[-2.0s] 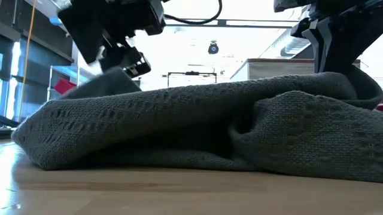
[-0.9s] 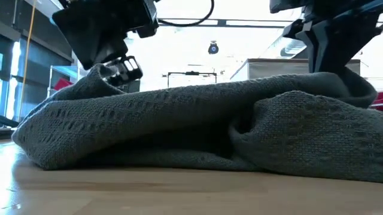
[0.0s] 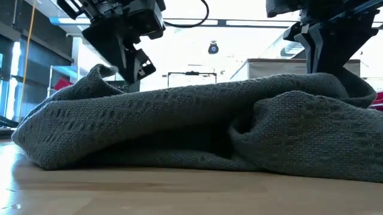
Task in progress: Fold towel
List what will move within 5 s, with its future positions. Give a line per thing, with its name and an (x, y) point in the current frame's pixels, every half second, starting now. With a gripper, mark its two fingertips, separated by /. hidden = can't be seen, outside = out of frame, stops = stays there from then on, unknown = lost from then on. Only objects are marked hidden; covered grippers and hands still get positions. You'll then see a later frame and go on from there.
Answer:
grey towel: (209, 127) (209, 127) (209, 127) (209, 127) (209, 127) (219, 119) (236, 101) (236, 98) (226, 118) (223, 128) (224, 128)
left gripper: (129, 84)/(133, 83) (115, 69)/(127, 82) (97, 61)/(114, 84) (84, 68)/(109, 84) (99, 79)/(108, 82) (109, 55)/(115, 54) (113, 12)/(120, 11) outside (99, 78)/(104, 76) (102, 87)/(107, 85) (110, 81)/(114, 78)
right gripper: (313, 87)/(320, 87) (312, 87)/(319, 87) (312, 87)/(319, 87) (312, 87)/(319, 87) (311, 87)/(318, 87) (314, 60)/(321, 60) (317, 21)/(323, 20) outside (298, 94)/(305, 94) (320, 99)/(335, 96) (340, 91)/(355, 93)

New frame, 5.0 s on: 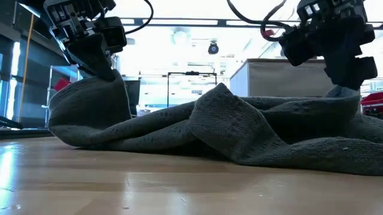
grey towel: (224, 128) (224, 128) (226, 125) (230, 108) (226, 83) (203, 66) (209, 62) (211, 66) (194, 70) (191, 78) (193, 96)
left gripper: (110, 81)/(114, 78) (110, 81)/(114, 78) (115, 72)/(120, 70) (129, 33)/(135, 29) outside outside outside outside outside outside outside
right gripper: (340, 91)/(355, 93) (333, 99)/(339, 97) (322, 80)/(327, 79) (307, 8)/(313, 7) outside outside outside outside outside outside outside

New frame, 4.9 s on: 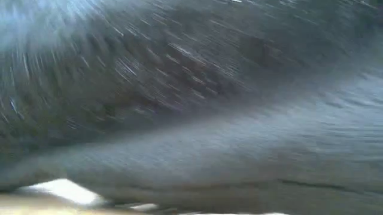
grey towel: (191, 93) (200, 107) (177, 96) (180, 97) (183, 99) (181, 110) (174, 121) (161, 134) (159, 137) (159, 137) (162, 128)
left gripper: outside outside outside outside outside outside (53, 18)/(60, 17) (38, 57)/(45, 55) (43, 64)/(49, 62) (43, 64)/(49, 62) (59, 59)/(66, 56)
right gripper: outside outside outside outside outside outside outside (257, 99)/(263, 102) (250, 97)/(263, 105) (251, 115)/(260, 118) (254, 93)/(261, 96)

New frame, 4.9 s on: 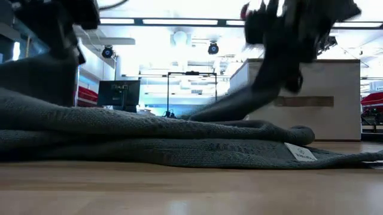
grey towel: (159, 135) (177, 102) (165, 87) (175, 92) (185, 98) (191, 102) (191, 102) (191, 87) (191, 98) (191, 107) (191, 107)

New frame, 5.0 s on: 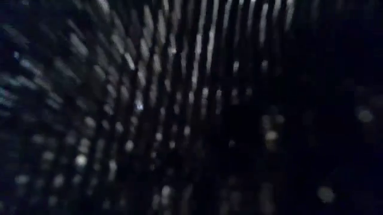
grey towel: (191, 107) (191, 119) (197, 119) (199, 121) (200, 123) (198, 129) (194, 139) (193, 146) (191, 152) (193, 161) (194, 167)
left gripper: outside outside outside outside outside (51, 13)/(60, 16) (36, 21)/(45, 23) outside outside outside (56, 87)/(73, 63)
right gripper: outside outside outside outside outside (357, 18)/(363, 17) (376, 51)/(382, 50) outside outside outside (343, 64)/(360, 84)

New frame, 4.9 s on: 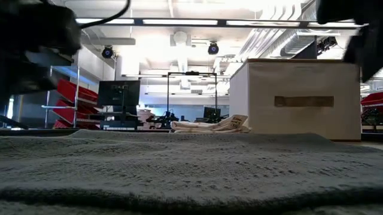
grey towel: (194, 167) (194, 167) (194, 167) (194, 167) (194, 167) (194, 167) (194, 167) (194, 166) (203, 142) (212, 122) (210, 120)
left gripper: (53, 87)/(71, 62) (68, 86)/(81, 68) (83, 85)/(91, 75) (98, 84)/(102, 81) (106, 115)/(109, 113) (105, 119)/(110, 118) (84, 138)/(93, 134) (88, 139)/(93, 139) (111, 100)/(115, 99) (81, 75)/(86, 73) (37, 83)/(45, 81)
right gripper: (346, 61)/(364, 82) (331, 77)/(344, 91) (315, 92)/(324, 99) (300, 108)/(304, 108) (301, 134)/(309, 137) (296, 142)/(306, 143) (296, 142)/(306, 143) (296, 142)/(305, 143) (288, 91)/(294, 91) (342, 53)/(349, 53) outside

